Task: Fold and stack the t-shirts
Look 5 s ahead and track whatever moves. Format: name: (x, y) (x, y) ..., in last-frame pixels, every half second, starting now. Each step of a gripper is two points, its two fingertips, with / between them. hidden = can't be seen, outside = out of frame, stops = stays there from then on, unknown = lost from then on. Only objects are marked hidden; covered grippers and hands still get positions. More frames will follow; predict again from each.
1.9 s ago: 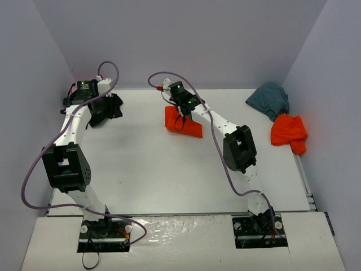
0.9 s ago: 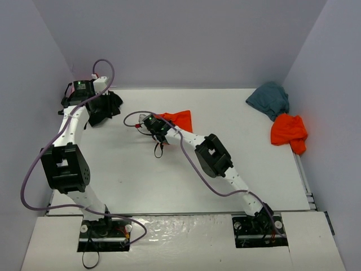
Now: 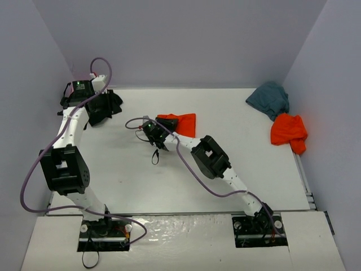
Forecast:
folded orange t-shirt: (177, 129) (178, 130) (178, 130) (179, 130) (181, 130) (184, 130) (184, 130) (184, 130) (184, 130) stops
left gripper: (121, 111)/(111, 117) (128, 103)/(118, 108) (146, 112)/(138, 115) (159, 120)/(153, 124) (167, 121)/(161, 128) (166, 114)/(166, 123) (168, 115)/(167, 123) (169, 119)/(167, 127) (168, 127)/(162, 132) (171, 129)/(165, 133) (175, 130)/(169, 135)
right gripper: (178, 120)/(175, 128) (191, 90)/(188, 99) (201, 105)/(204, 107) (205, 119)/(211, 118) (202, 121)/(209, 120) (201, 123)/(207, 122) (197, 126)/(203, 124) (199, 124)/(205, 122) (201, 123)/(207, 122) (200, 124)/(206, 122) (198, 125)/(204, 123)

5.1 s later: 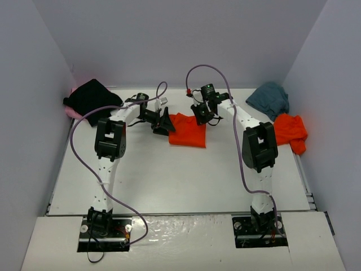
folded orange t-shirt: (187, 130) (187, 130) (188, 130) (184, 128) (133, 106) (102, 103) (92, 109) stops
left gripper: (175, 130)/(169, 135) (176, 131)/(169, 135) (174, 135)/(171, 136) (169, 131)/(168, 132) (123, 106)/(121, 107) (91, 101)/(87, 102) (80, 104)/(73, 105) (80, 92)/(71, 94) (100, 96)/(91, 99) (129, 124)/(124, 129) (130, 138)/(125, 140)
right gripper: (198, 125)/(204, 123) (205, 125)/(210, 123) (204, 126)/(206, 125) (203, 125)/(206, 124) (205, 124)/(209, 122) (205, 123)/(209, 122) (204, 125)/(207, 123) (206, 123)/(210, 122) (217, 123)/(223, 120) (235, 129)/(240, 127) (248, 130)/(255, 129)

